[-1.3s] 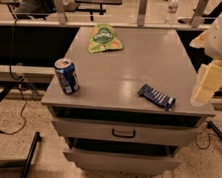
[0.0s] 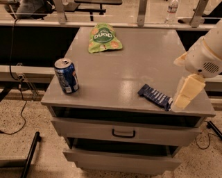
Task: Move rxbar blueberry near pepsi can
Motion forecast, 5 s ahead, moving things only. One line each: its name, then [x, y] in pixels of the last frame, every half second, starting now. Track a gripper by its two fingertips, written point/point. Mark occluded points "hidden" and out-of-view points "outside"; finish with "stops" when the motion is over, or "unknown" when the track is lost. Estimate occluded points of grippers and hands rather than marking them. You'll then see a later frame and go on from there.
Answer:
dark blue rxbar blueberry bar: [157, 97] [157, 97] [157, 97] [157, 97] [157, 95] [158, 93] stops
white robot gripper with cream fingers: [175, 109]/[174, 63] [160, 113]/[160, 76] [153, 115]/[153, 83] [151, 113]/[152, 86] [154, 106]/[154, 89] [156, 99]/[156, 92] [158, 95]/[157, 92] [158, 92]/[157, 90] [160, 91]/[159, 88] [161, 102]/[163, 76] [161, 104]/[163, 77]

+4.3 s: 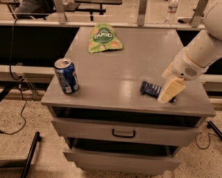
dark blue rxbar blueberry bar: [158, 92] [158, 92] [158, 92] [157, 91] [154, 87] [139, 84] [121, 85] [107, 86] [99, 86] [98, 87] [97, 88]
white robot gripper with cream fingers: [161, 101]/[163, 76] [161, 103]/[163, 77] [160, 102]/[162, 81] [159, 98]/[159, 85] [156, 95]/[155, 82] [142, 91]/[141, 77] [124, 92]/[123, 78] [111, 93]/[109, 79] [102, 92]/[100, 79] stops

